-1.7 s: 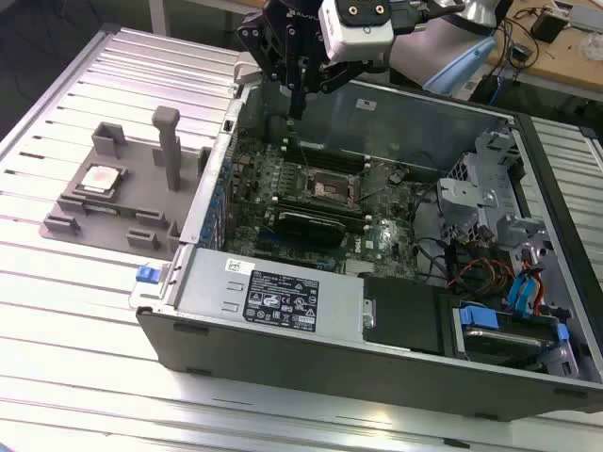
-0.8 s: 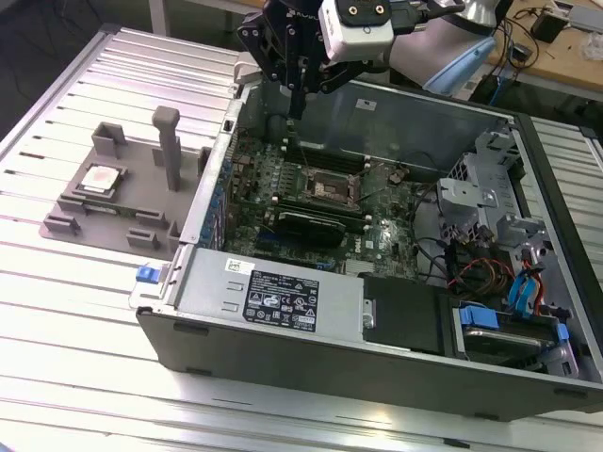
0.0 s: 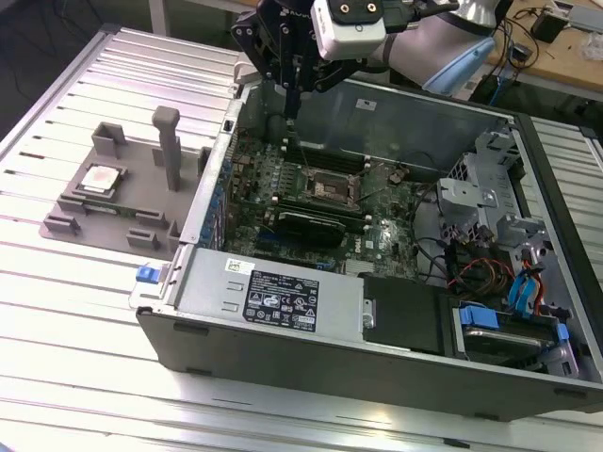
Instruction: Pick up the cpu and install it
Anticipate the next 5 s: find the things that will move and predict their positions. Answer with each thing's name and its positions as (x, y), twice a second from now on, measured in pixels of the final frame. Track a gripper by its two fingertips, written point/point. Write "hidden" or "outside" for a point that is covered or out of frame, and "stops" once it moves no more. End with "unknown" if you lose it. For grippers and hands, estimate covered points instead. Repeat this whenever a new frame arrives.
black two-finger gripper: (287, 117)/(294, 119) (276, 114)/(283, 116) (265, 110)/(272, 112) (254, 107)/(261, 109) (243, 104)/(250, 106) (231, 100)/(238, 102) (218, 96)/(225, 98) (207, 93)/(213, 95) (197, 91)/(204, 93) (185, 90)/(191, 92) (171, 90)/(178, 92)

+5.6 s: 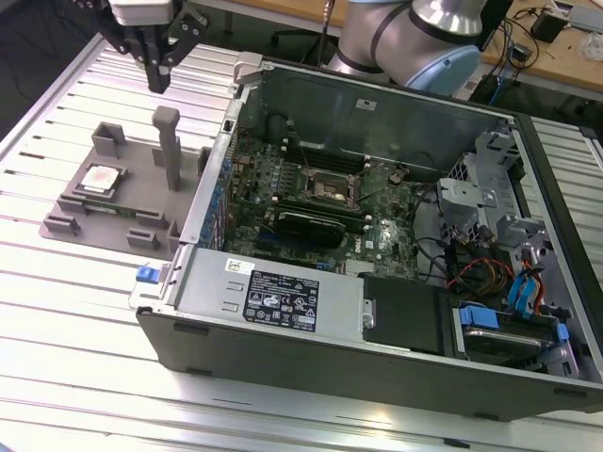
black two-finger gripper: (154, 91)/(160, 93) (138, 95)/(144, 97) (123, 99)/(129, 101) (109, 104)/(116, 105) (103, 106)/(110, 108) (99, 108)/(106, 110) (95, 110)/(102, 112) (91, 112)/(98, 114) (89, 115)/(96, 117) (88, 119)/(94, 121) (86, 123)/(93, 125)

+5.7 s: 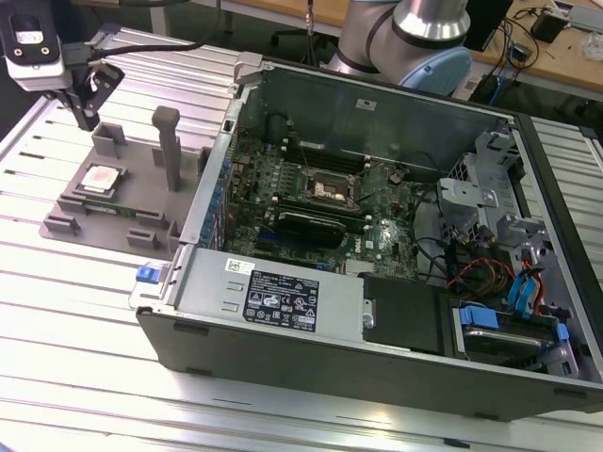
black two-finger gripper: (84, 129)/(90, 131) (84, 136)/(91, 137) (85, 142)/(91, 144) (85, 149)/(92, 151) (86, 158)/(92, 159) (88, 166)/(94, 168) (90, 172)/(97, 174) (91, 175)/(98, 177) stops

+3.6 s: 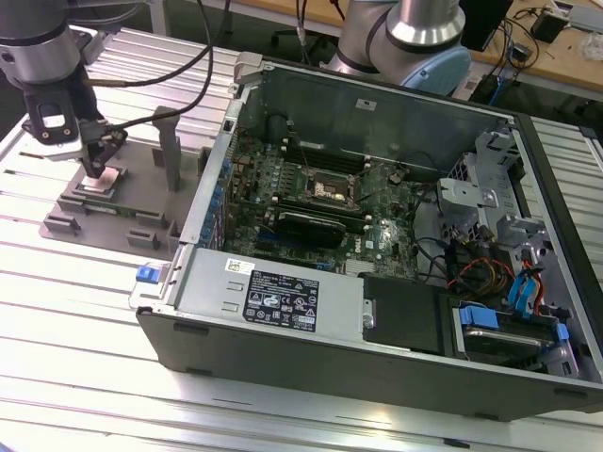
black two-finger gripper: (91, 176)/(98, 178) (90, 176)/(99, 178) (90, 176)/(101, 179) (89, 176)/(102, 179) (81, 174)/(113, 180) stops

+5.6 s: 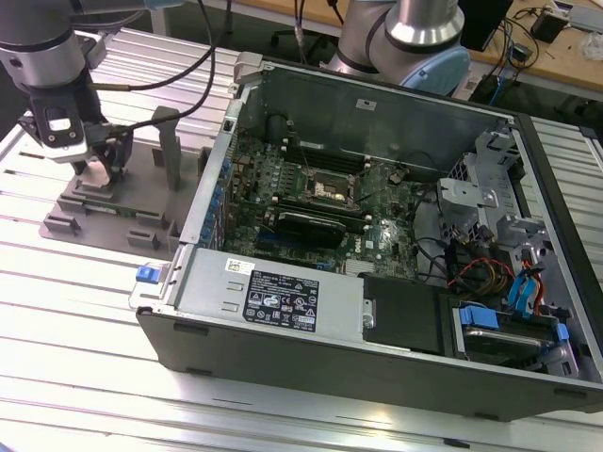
square silver CPU: (96, 173) (92, 165) (88, 156) (84, 147) (79, 136) (75, 125) (71, 116) (65, 101) (58, 85) (49, 65) (48, 60)
black two-finger gripper: (81, 173)/(112, 180) (77, 164)/(109, 172) (73, 155)/(106, 163) (69, 145)/(102, 153) (64, 133)/(98, 141) (59, 122)/(94, 131) (54, 113)/(91, 123) (48, 98)/(86, 108) (41, 82)/(81, 91) (31, 62)/(74, 71) (30, 58)/(73, 66)

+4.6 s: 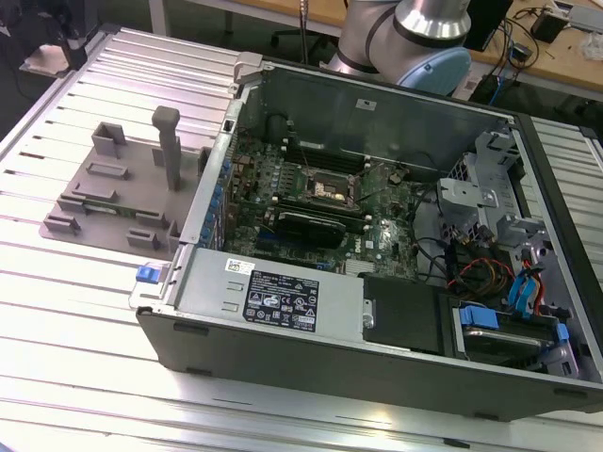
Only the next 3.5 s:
square silver CPU: (47, 61) (48, 60) (55, 61) (76, 65) (94, 69) (112, 73) (136, 78) (151, 80)
black two-finger gripper: (29, 58)/(73, 67) (30, 58)/(73, 66) (37, 58)/(79, 67) (56, 62)/(99, 72) (75, 66)/(118, 77) (92, 70)/(135, 80) (116, 74)/(159, 85) (130, 77)/(173, 88)

